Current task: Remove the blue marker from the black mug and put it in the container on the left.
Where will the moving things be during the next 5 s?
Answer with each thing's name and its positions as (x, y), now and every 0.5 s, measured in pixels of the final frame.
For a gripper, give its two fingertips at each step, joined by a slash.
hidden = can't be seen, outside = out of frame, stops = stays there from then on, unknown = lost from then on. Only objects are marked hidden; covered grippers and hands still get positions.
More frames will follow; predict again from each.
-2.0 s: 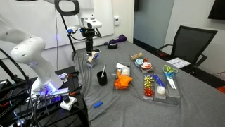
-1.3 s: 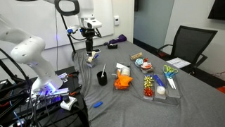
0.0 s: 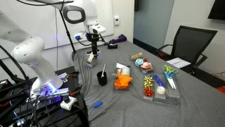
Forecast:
gripper: (96, 58)/(96, 53) (100, 62)/(99, 57) (103, 63)/(102, 58) (103, 64)/(102, 59) (104, 63)/(103, 59) (103, 63)/(102, 61) (103, 65)/(101, 63) (105, 66)/(103, 64) (106, 68)/(104, 67) (106, 69)/(105, 69) (106, 69)/(106, 69)

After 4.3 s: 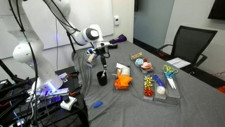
grey marker with blue cap: (104, 73) (104, 73) (105, 73) (105, 73) (105, 73) (105, 73) (105, 73) (105, 74) (105, 73) (103, 71) (102, 67)
white pen: (103, 77) (103, 77) (103, 77) (103, 77) (103, 77) (103, 77) (103, 77) (103, 77) (101, 78) (100, 78) (98, 76)
gripper: (106, 69)/(105, 68) (106, 69)/(106, 69) (106, 70)/(106, 69) (107, 68)/(106, 67) (108, 67)/(107, 66) (109, 69)/(109, 67) (110, 71)/(109, 70) (110, 71)/(110, 70) (110, 71)/(110, 70) (108, 67)/(108, 67) (107, 64)/(107, 63)

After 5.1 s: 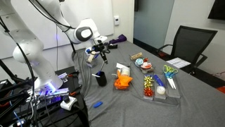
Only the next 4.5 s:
grey marker with blue cap: (102, 67) (101, 64) (99, 62) (94, 59) (90, 56) (91, 56) (94, 58) (94, 60) stops
gripper: (107, 63)/(107, 62) (106, 59)/(106, 58) (106, 57)/(105, 56) (100, 56)/(100, 55) (95, 54)/(96, 53) (96, 53)/(97, 52) (100, 54)/(101, 53) (101, 55)/(102, 54) (100, 58)/(101, 57) (99, 59)/(100, 55)

